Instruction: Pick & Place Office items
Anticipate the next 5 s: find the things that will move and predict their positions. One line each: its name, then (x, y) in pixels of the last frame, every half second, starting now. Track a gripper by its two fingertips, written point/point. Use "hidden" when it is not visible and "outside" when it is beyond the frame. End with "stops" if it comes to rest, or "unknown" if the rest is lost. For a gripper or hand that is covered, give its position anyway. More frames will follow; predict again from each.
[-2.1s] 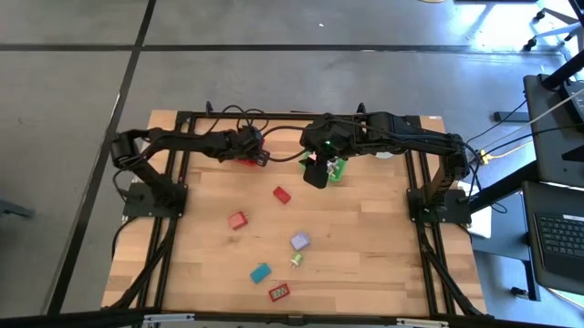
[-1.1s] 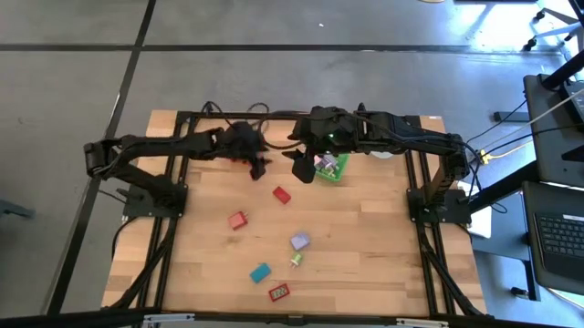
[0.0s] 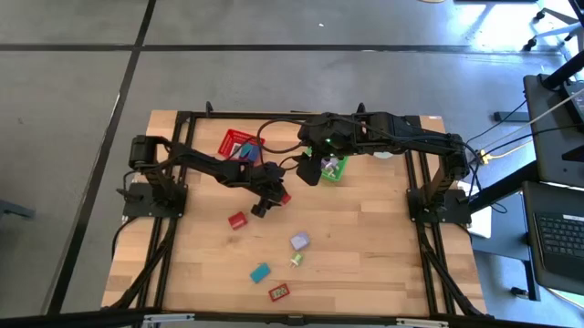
flat red block: (282, 195) (283, 193) (275, 192) (274, 192) (273, 192) (282, 184) (283, 164) (273, 151) hidden hidden hidden
robot's left gripper: (287, 194)/(282, 205) (286, 191)/(282, 202) (274, 189)/(270, 200) (279, 186)/(277, 198) (276, 190)/(274, 200) (284, 185)/(284, 193) (287, 157)/(288, 166) (278, 148)/(281, 156) (242, 137)/(249, 142) (227, 140)/(235, 144) (229, 145)/(238, 148)
robot's right gripper: (294, 159)/(300, 145) (294, 159)/(300, 145) (295, 159)/(300, 145) (294, 159)/(300, 145) (294, 161)/(300, 146) (294, 161)/(300, 146) (294, 160)/(300, 146) (294, 160)/(300, 145) (303, 140)/(310, 124) (304, 134)/(311, 119) (305, 128)/(314, 113)

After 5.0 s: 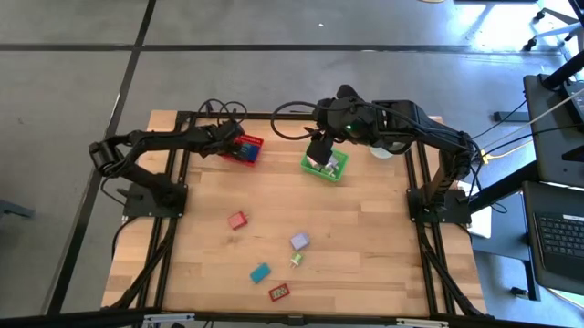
lavender block: (299, 241) (299, 241) (299, 241) (299, 241) (299, 241) (299, 241) (299, 241) (301, 235) (309, 210) hidden (320, 149)
robot's left gripper: (229, 145)/(238, 148) (240, 138)/(250, 143) (247, 145)/(255, 151) (252, 166)/(258, 171) (251, 174)/(257, 180) (251, 177)/(257, 184) (251, 177)/(256, 184) (251, 176)/(256, 183) (249, 171)/(256, 177) (244, 157)/(252, 162) (243, 156)/(251, 162)
robot's right gripper: (305, 128)/(314, 113) (304, 131)/(313, 116) (314, 173)/(315, 157) (296, 211)/(295, 196) (301, 240)/(295, 227) (300, 245)/(292, 225) (304, 250)/(295, 232) (301, 246)/(296, 234) (310, 204)/(310, 192) (320, 154)/(328, 145) (322, 154)/(330, 146)

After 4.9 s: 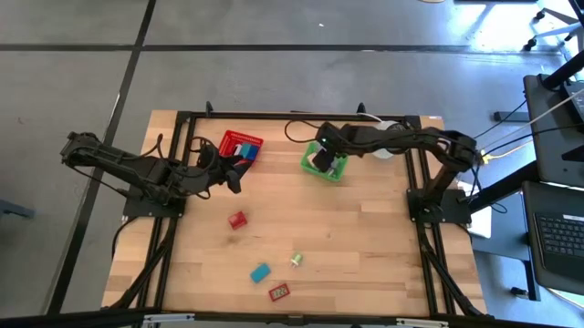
chunky red block: (237, 220) (237, 220) (237, 220) (237, 220) (237, 220) hidden hidden hidden hidden (278, 196) (281, 183)
robot's left gripper: (243, 156)/(251, 162) (243, 155)/(251, 161) (243, 155)/(251, 161) (257, 183)/(263, 192) (240, 204)/(247, 214) (234, 215)/(240, 225) (234, 214)/(241, 225) (235, 213)/(242, 225) (235, 213)/(242, 224) (257, 207)/(263, 218) (286, 172)/(294, 185)
robot's right gripper: (323, 152)/(331, 144) (319, 156)/(326, 147) (318, 154)/(328, 143) (318, 155)/(328, 144) (323, 170)/(333, 157) stops

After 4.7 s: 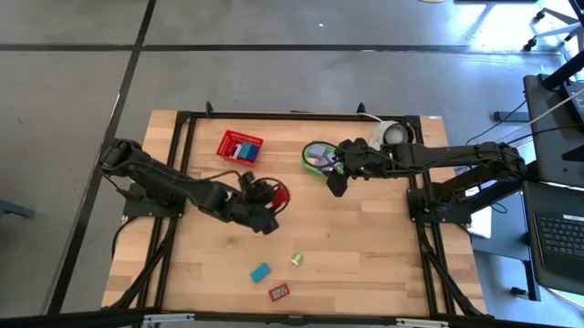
chunky red block: (278, 196) (283, 175) (287, 155) (292, 147) (298, 147) (307, 146) (320, 144) (333, 142) (329, 153) (326, 158) (325, 160)
robot's left gripper: (274, 191)/(281, 203) (283, 166)/(292, 179) (280, 148)/(289, 161) (284, 139)/(293, 152) (295, 141)/(301, 154) (296, 141)/(303, 154) (296, 140)/(304, 157) (282, 142)/(294, 157) (281, 138)/(293, 152) stops
robot's right gripper: (323, 173)/(332, 160) (321, 173)/(331, 163) (307, 160)/(316, 153) (299, 154)/(309, 147) (294, 151)/(305, 145) (295, 151)/(303, 147) (298, 148)/(302, 146) (328, 146)/(334, 144) (329, 158)/(333, 153) (326, 164)/(330, 159) (325, 166)/(333, 157)

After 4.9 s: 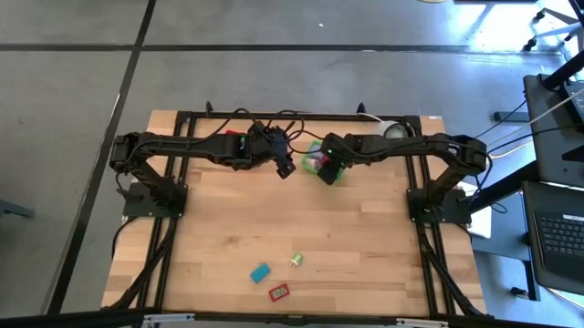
robot's left gripper: (280, 136)/(292, 151) (275, 147)/(286, 161) (260, 175)/(270, 190) (257, 218)/(268, 232) (261, 261)/(267, 279) (260, 262)/(266, 280) (264, 261)/(267, 270) (287, 230)/(292, 238) (285, 186)/(291, 194) (268, 138)/(276, 146) (257, 127)/(264, 134)
robot's right gripper: (326, 166)/(332, 158) (323, 151)/(333, 140) (315, 151)/(326, 139) (313, 174)/(322, 160) (316, 194)/(324, 178) (319, 190)/(327, 174) (320, 193)/(326, 176) (320, 201)/(325, 183) (320, 201)/(325, 183) stops

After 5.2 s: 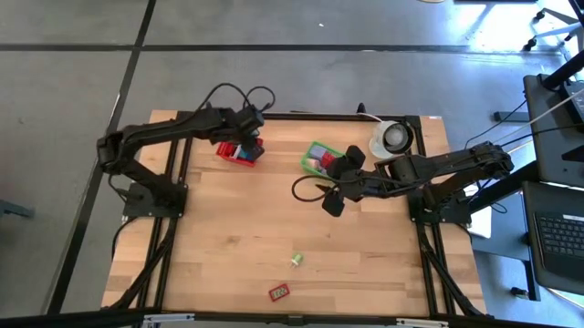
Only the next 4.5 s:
robot's left gripper: (247, 133)/(253, 139) (238, 143)/(245, 147) (237, 142)/(244, 146) (239, 140)/(250, 145) (265, 157)/(273, 161) (264, 207)/(271, 214) (264, 241)/(271, 248) (253, 253)/(261, 259) (245, 260)/(252, 266) (243, 258)/(250, 265)
robot's right gripper: (317, 186)/(325, 169) (317, 186)/(325, 169) (317, 186)/(325, 169) (317, 186)/(325, 169) (312, 185)/(320, 169) (308, 180)/(317, 163) (311, 225)/(305, 205) (313, 256)/(300, 244) (302, 267)/(289, 255) (299, 263)/(288, 250)

